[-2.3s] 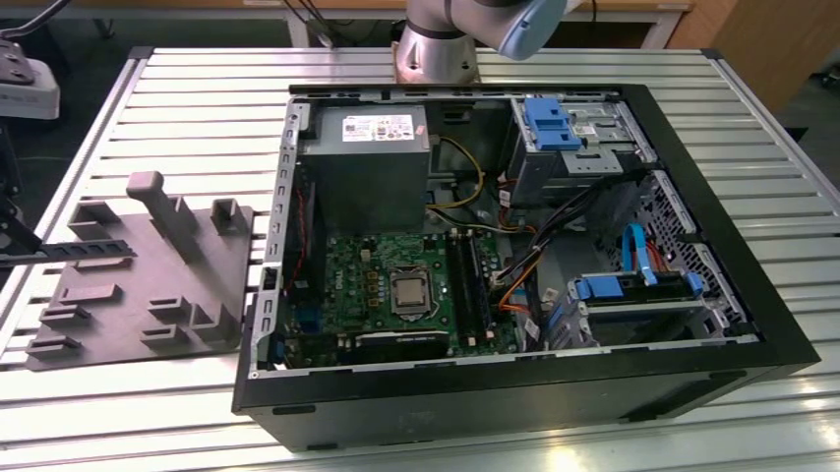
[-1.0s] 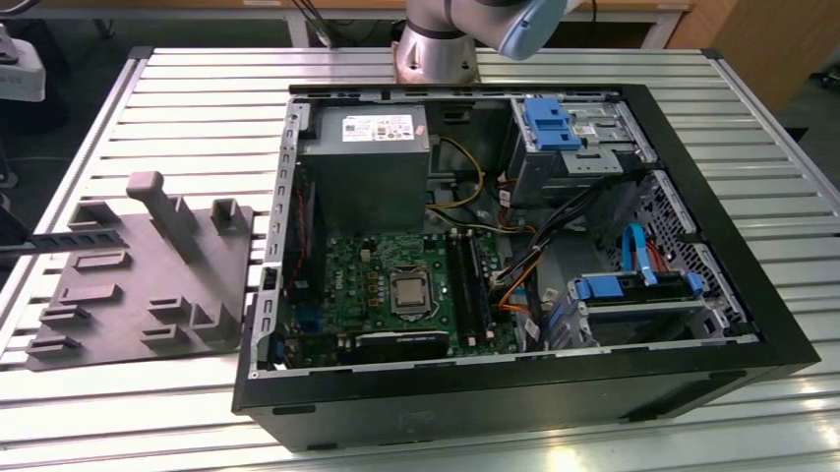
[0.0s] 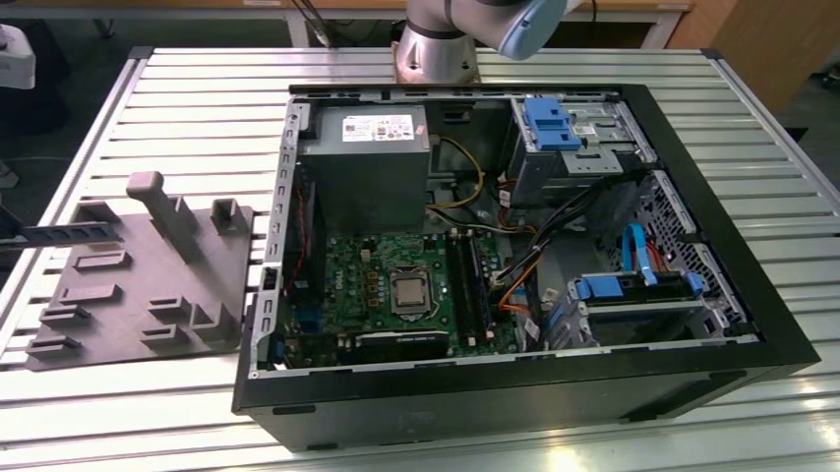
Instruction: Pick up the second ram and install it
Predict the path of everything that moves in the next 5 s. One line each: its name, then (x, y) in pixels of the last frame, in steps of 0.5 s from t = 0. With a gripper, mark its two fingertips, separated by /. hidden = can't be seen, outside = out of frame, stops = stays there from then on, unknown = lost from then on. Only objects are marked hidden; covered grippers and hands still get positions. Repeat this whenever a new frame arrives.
RAM stick: (37, 236) (33, 232) (29, 229) (25, 226) (21, 222) (17, 217) (12, 213) (9, 209) (6, 205) (2, 200) (0, 197)
robot gripper: (12, 236)/(14, 229) (8, 232)/(10, 226) (4, 228)/(7, 222) (2, 224)/(4, 218) (0, 220)/(1, 214) outside outside outside outside outside outside

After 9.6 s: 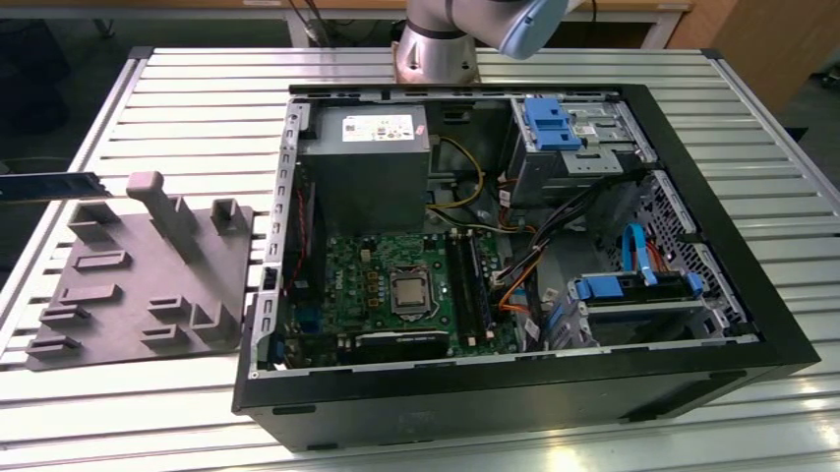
RAM stick: (3, 187) (8, 187) (14, 187) (20, 187) (26, 187) (33, 187) (39, 187) (44, 187) (50, 187) (56, 187) (62, 186)
robot gripper: outside outside outside (0, 184)/(3, 177) (4, 184)/(6, 177) (9, 184)/(12, 177) (15, 184)/(18, 177) (21, 184)/(23, 177) (26, 184)/(29, 177) (32, 184)/(35, 177) (38, 184)/(41, 177)

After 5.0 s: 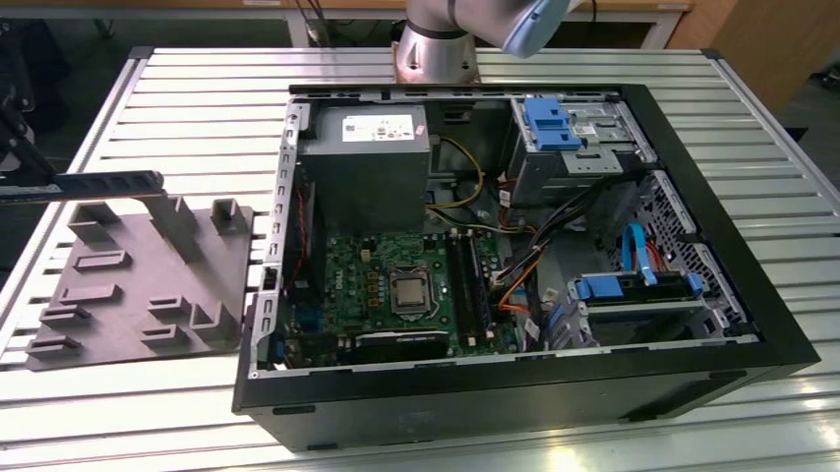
RAM stick: (62, 186) (66, 186) (72, 186) (77, 186) (85, 186) (94, 186) (104, 185) (113, 185) (123, 185) (132, 185) (140, 184)
robot gripper: (38, 184)/(41, 177) (43, 184)/(45, 177) (48, 184)/(51, 177) (54, 184)/(56, 177) (62, 184)/(64, 177) (70, 183)/(73, 177) (80, 183)/(83, 176) (90, 182)/(93, 176) (100, 182)/(103, 176) (109, 182)/(112, 176) (117, 182)/(120, 175)

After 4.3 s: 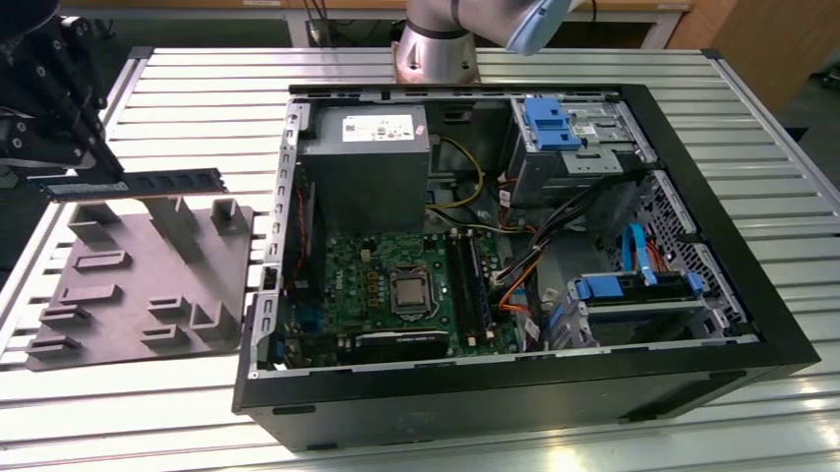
RAM stick: (129, 185) (137, 185) (145, 184) (153, 184) (160, 183) (168, 182) (176, 182) (184, 182) (191, 182) (199, 182) (207, 182)
robot gripper: (106, 182)/(109, 176) (114, 182)/(117, 175) (122, 182)/(124, 175) (129, 181)/(132, 175) (137, 181)/(139, 174) (144, 181)/(147, 174) (153, 181)/(155, 174) (160, 181)/(163, 174) (168, 180)/(170, 173) (175, 180)/(178, 173) (184, 180)/(186, 173)

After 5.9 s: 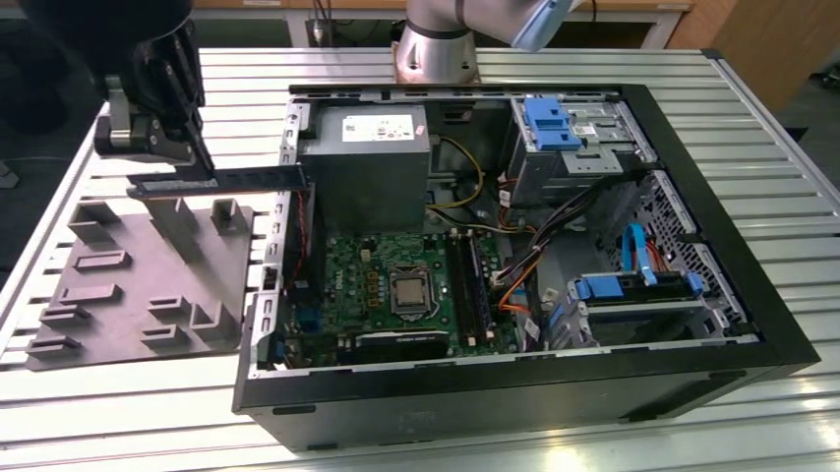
RAM stick: (220, 181) (229, 181) (237, 180) (246, 180) (254, 180) (263, 179) (272, 179) (281, 179) (290, 179) (299, 178) (309, 178)
robot gripper: (198, 180)/(201, 173) (207, 179)/(209, 172) (215, 178)/(217, 172) (222, 178)/(225, 172) (230, 178)/(233, 172) (239, 178)/(242, 172) (249, 178)/(251, 171) (259, 178)/(261, 171) (269, 177)/(270, 171) (278, 177)/(280, 170) (288, 176)/(289, 169)

